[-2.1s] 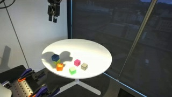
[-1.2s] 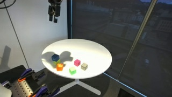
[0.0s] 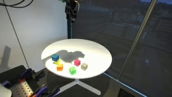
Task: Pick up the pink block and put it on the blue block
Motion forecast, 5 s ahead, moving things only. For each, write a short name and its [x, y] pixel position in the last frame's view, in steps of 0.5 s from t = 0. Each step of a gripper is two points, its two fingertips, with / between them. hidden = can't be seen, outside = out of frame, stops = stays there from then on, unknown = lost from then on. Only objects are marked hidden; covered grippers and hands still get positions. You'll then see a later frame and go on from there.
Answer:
gripper: [72, 23]/[68, 19] [77, 28]/[72, 24] [81, 34]/[76, 31] [84, 38]/[78, 36] [83, 41]/[77, 39] [83, 42]/[77, 39] [83, 44]/[77, 41] [82, 47]/[76, 44] [81, 52]/[75, 48] [81, 54]/[76, 51] [80, 57]/[75, 54]

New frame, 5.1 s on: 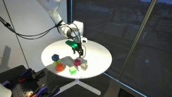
pink block: [77, 63] [77, 63] [77, 63] [77, 63] [77, 63] [77, 63] [77, 63] [77, 63] [77, 63] [78, 60] [78, 57]
gripper: [80, 58]/[75, 54] [80, 60]/[75, 56] [80, 60]/[74, 56] [79, 61]/[74, 57] [80, 62]/[75, 58] [80, 62]/[75, 59] [80, 63]/[75, 59] [80, 64]/[76, 61] [79, 64]/[76, 62] [80, 61]/[77, 59] [81, 57]/[77, 55]

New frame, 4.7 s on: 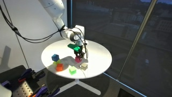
pink block: [78, 59] [78, 55] [75, 53] [71, 51] [69, 50] [68, 50] [66, 51] [65, 50] [64, 48] [61, 47] [58, 47]
gripper: [80, 60]/[77, 58] [80, 56]/[77, 54] [78, 53]/[74, 51] [74, 51]/[70, 50] [70, 51]/[66, 50] [68, 51]/[64, 50] [68, 51]/[64, 50] [68, 51]/[64, 50] [67, 49]/[62, 48] [64, 47]/[59, 46] [60, 47]/[56, 46]

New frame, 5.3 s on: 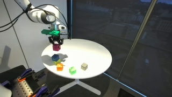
pink block: [56, 47] [56, 48] [55, 48] [54, 49] [54, 50] [54, 51] [54, 52] [54, 52] [54, 53] [54, 53] [54, 54]
gripper: [59, 48]/[55, 47] [59, 48]/[54, 48] [57, 49]/[53, 48] [57, 49]/[52, 49] [57, 51]/[52, 50] [56, 52]/[52, 51] [57, 52]/[52, 52] [57, 53]/[52, 52] [57, 53]/[52, 52] [57, 53]/[51, 52] [58, 53]/[50, 51]

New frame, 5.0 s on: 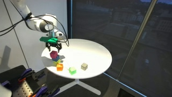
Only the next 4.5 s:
gripper: [58, 53]/[50, 51] [59, 52]/[50, 50] [58, 49]/[50, 47] [56, 47]/[49, 44] [53, 44]/[47, 42] [53, 40]/[47, 38] [53, 37]/[48, 35] [52, 36]/[47, 33] stops

